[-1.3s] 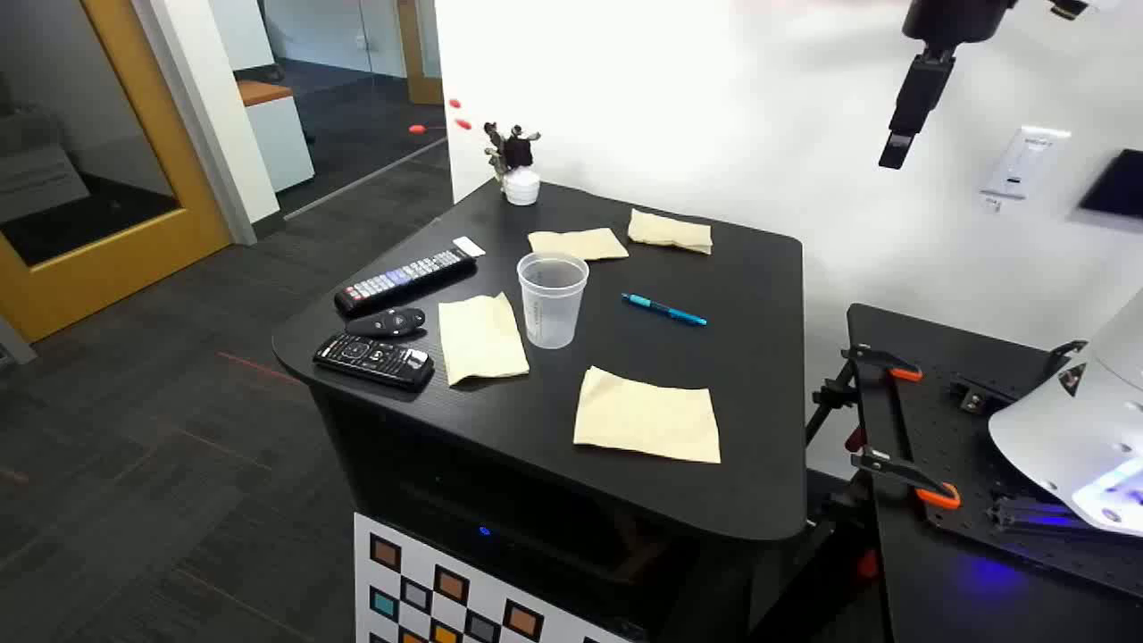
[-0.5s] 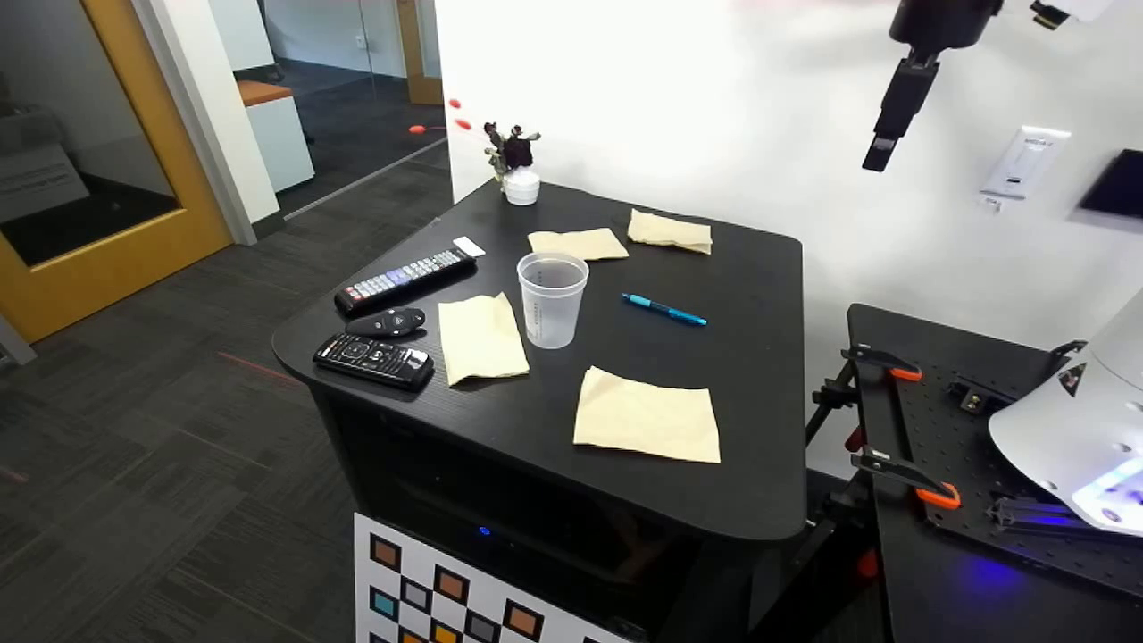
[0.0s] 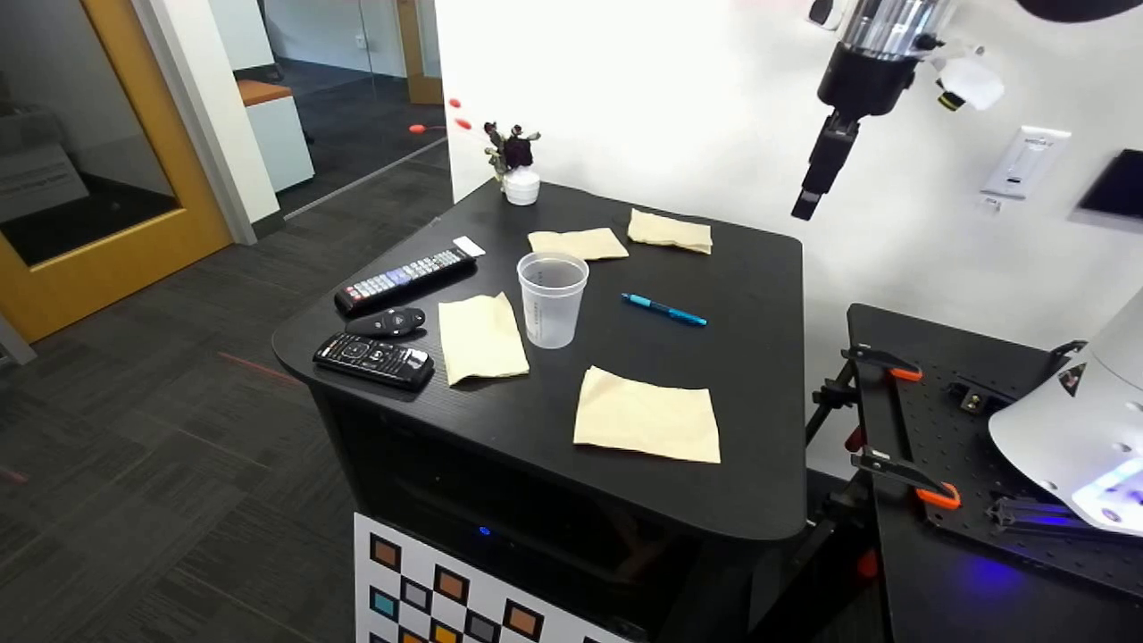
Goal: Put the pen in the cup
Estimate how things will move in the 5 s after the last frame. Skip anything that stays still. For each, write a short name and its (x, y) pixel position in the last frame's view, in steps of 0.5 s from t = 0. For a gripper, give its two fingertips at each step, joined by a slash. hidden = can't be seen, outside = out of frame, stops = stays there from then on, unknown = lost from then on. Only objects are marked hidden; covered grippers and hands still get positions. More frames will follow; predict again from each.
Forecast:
blue pen: (664, 309) (664, 309) (664, 309) (664, 309) (664, 309) (664, 309) (664, 309) (664, 308) (664, 287) (664, 248) (662, 192)
gripper: (809, 186)/(799, 215) (775, 235)/(766, 267) (740, 258)/(728, 291) (704, 271)/(687, 301) (677, 275)/(658, 304) (664, 277)/(644, 305) (655, 277)/(634, 304) (644, 289)/(634, 301) (638, 291)/(635, 294) (634, 234)/(631, 237) (625, 157)/(622, 161)

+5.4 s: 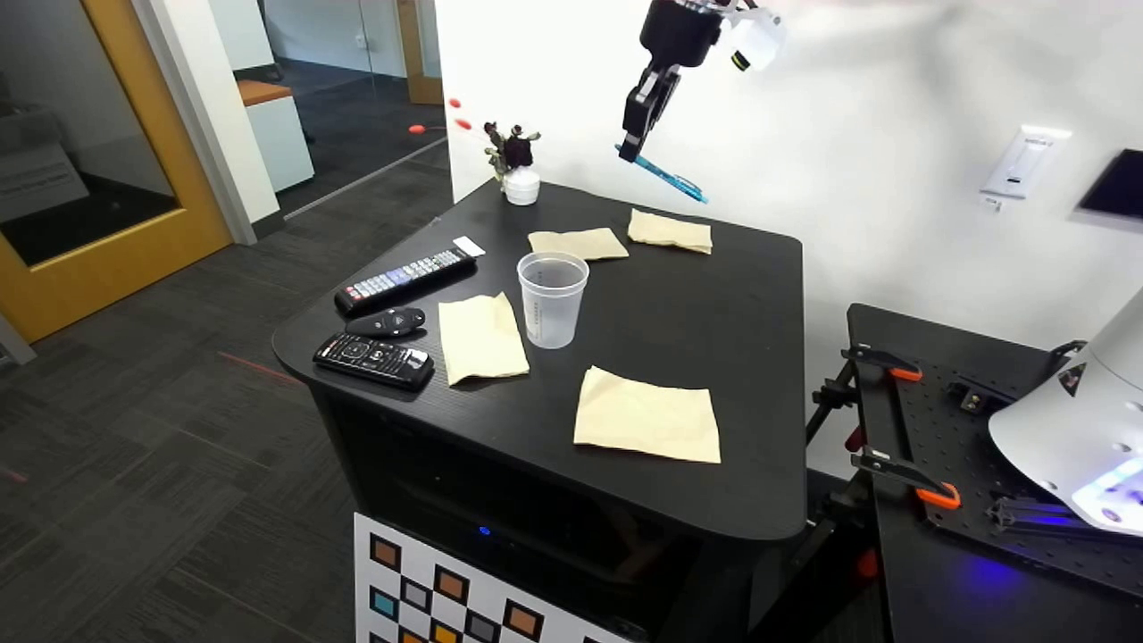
blue pen: (661, 173) (645, 180) (625, 188) (596, 191) (578, 184) (560, 181) (549, 183) (532, 203) (524, 224) (522, 243) (533, 257)
gripper: (629, 154)/(626, 157) (628, 155)/(625, 158) (591, 166)/(590, 169) (565, 168)/(565, 171) (551, 158)/(552, 161) (534, 154)/(538, 157) (525, 153)/(531, 156) (516, 178)/(522, 181) (497, 202)/(503, 206) (501, 223)/(507, 227) (515, 238)/(521, 241)

